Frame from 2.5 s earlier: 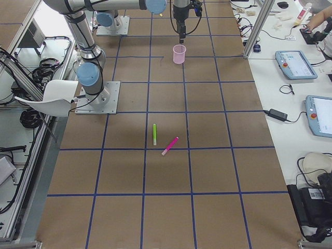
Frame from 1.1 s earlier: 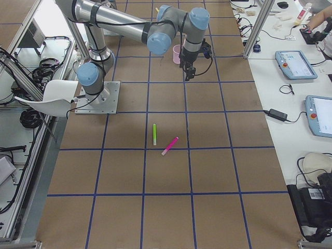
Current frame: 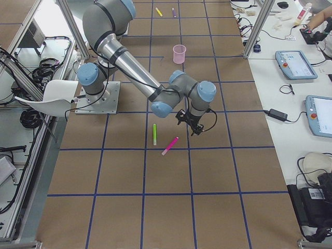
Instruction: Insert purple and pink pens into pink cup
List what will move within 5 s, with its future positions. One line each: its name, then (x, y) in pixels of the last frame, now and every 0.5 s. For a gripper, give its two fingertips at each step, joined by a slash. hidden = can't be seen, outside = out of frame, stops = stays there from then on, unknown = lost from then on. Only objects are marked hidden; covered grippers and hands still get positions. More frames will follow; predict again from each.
pink pen: (170, 146) (170, 146) (170, 146) (170, 147) (172, 143) (182, 117) (191, 92) (187, 64) (182, 37) (184, 40) (186, 42)
right gripper: (192, 135)/(178, 124) (187, 140)/(174, 130) (182, 144)/(170, 135) (180, 142)/(173, 137) (179, 136)/(177, 134) (188, 110)/(186, 108) (197, 84)/(194, 82) (193, 59)/(191, 57) (189, 34)/(187, 32) (190, 35)/(188, 33) (192, 36)/(190, 35)
left gripper: outside outside (175, 3)/(165, 3) (178, 6)/(166, 6) (179, 10)/(168, 9) (178, 12)/(169, 12) (176, 15)/(170, 14) outside outside outside outside

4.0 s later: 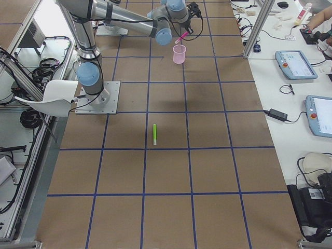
pink pen: (182, 37) (184, 40) (186, 42) (184, 45) (181, 49) (180, 52) stops
purple pen: hidden hidden hidden hidden (189, 21) (191, 23) (189, 21) hidden hidden hidden (179, 52)
right gripper: (189, 34)/(187, 32) (190, 35)/(188, 33) (192, 36)/(190, 35) (190, 39)/(188, 37) (186, 43)/(184, 41) (185, 47)/(183, 45) (191, 49)/(187, 43) (193, 52)/(190, 46) (195, 57)/(191, 51) (191, 57)/(189, 52) (186, 57)/(186, 53)
left gripper: outside outside outside (187, 14)/(184, 14) (190, 16)/(188, 15) (194, 17)/(192, 17) (191, 15)/(189, 15) outside outside outside outside

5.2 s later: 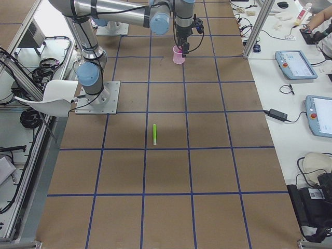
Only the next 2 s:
right gripper: (184, 58)/(185, 53) (185, 52)/(186, 48) (184, 46)/(184, 43) stops

